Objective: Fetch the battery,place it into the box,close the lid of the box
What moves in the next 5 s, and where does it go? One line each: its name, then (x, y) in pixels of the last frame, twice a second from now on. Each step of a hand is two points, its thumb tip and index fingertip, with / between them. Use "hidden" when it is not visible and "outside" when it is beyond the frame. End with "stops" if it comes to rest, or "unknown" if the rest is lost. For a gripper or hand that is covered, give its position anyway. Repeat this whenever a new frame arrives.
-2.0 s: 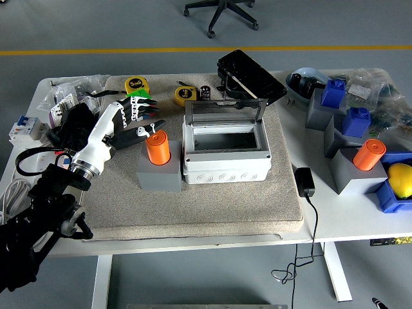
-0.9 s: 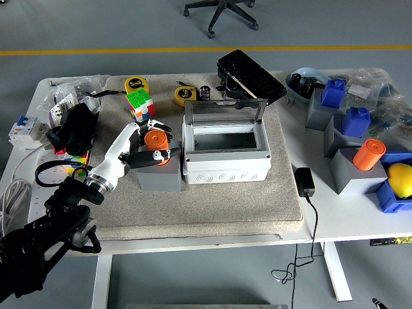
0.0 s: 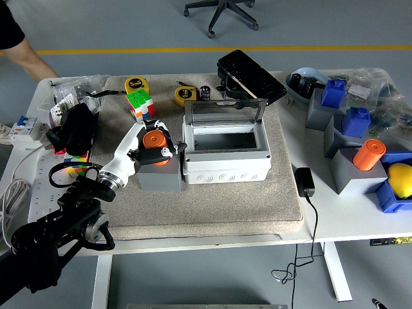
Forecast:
orange cylindrical battery: (156, 148) (162, 147) (172, 134) (220, 132) (234, 134) (233, 131) (232, 127) (212, 140) (216, 140) stops
left robot hand: (186, 145)/(170, 137) (190, 138)/(176, 133) (204, 134)/(190, 123) (251, 146)/(242, 125) (265, 148)/(258, 125) (259, 149)/(259, 123) (254, 146)/(259, 118) (255, 145)/(265, 127) (267, 134)/(277, 116) (216, 131)/(222, 108) (200, 153)/(207, 129)
human hand with bracelet on the left: (70, 89)/(68, 100) outside (60, 75)/(55, 82) (87, 61)/(85, 65) (125, 55)/(123, 60) (111, 63)/(109, 70) (110, 66)/(107, 73) (110, 65)/(107, 71) (109, 67)/(107, 73) (113, 68)/(110, 74) (113, 68)/(110, 74)
human hand with watch on the right: outside outside (164, 22)/(173, 31) (197, 85)/(209, 99) (205, 103)/(217, 114) stops

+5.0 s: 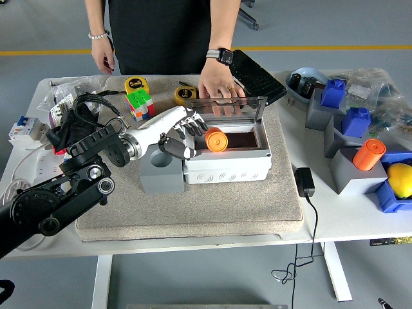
orange cylindrical battery: (216, 140) (232, 141) (238, 142) (238, 145) stops
transparent box lid: (225, 110) (225, 111) (225, 111) (225, 111) (225, 112) (226, 120) (227, 131) (227, 136) stops
left robot hand: (200, 153)/(207, 129) (227, 169)/(235, 144) (267, 160)/(276, 135) (259, 98)/(264, 67) (245, 122)/(246, 91) (244, 146)/(243, 115) (250, 160)/(249, 132) (243, 142)/(241, 118) (204, 74)/(197, 61) (163, 57)/(157, 51) (140, 49)/(135, 46)
right robot hand: (385, 308)/(379, 299) (385, 308)/(379, 300) (384, 308)/(377, 298) (384, 308)/(377, 297) (384, 308)/(377, 297) (384, 308)/(377, 297) (385, 308)/(378, 298) (384, 308)/(379, 298) (381, 308)/(380, 294) (381, 306)/(380, 293) (380, 301)/(379, 288)
human hand with bracelet on the left: (113, 68)/(110, 74) (113, 68)/(110, 74) (113, 68)/(110, 75) (113, 68)/(110, 75) (114, 68)/(111, 75) (113, 69)/(110, 75) (112, 65)/(109, 71) (111, 55)/(108, 61) outside (18, 133)/(13, 143) outside
human hand with watch on the right: (203, 102)/(217, 116) (203, 102)/(217, 116) (202, 102)/(216, 116) (200, 100)/(213, 118) (200, 100)/(213, 117) (200, 100)/(212, 115) (201, 101)/(212, 114) (183, 90)/(194, 104) (111, 61)/(116, 70) (89, 91)/(91, 100) outside

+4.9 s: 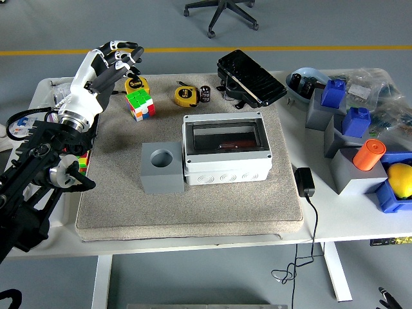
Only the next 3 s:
left robot hand: (142, 49)/(137, 46) (129, 50)/(125, 47) (126, 52)/(121, 49) (129, 59)/(125, 56) (130, 62)/(126, 58) (134, 67)/(129, 63) (134, 68)/(129, 64)
right robot hand: (380, 301)/(379, 288) (379, 301)/(378, 288) (376, 300)/(376, 287) (374, 305)/(373, 293) stops

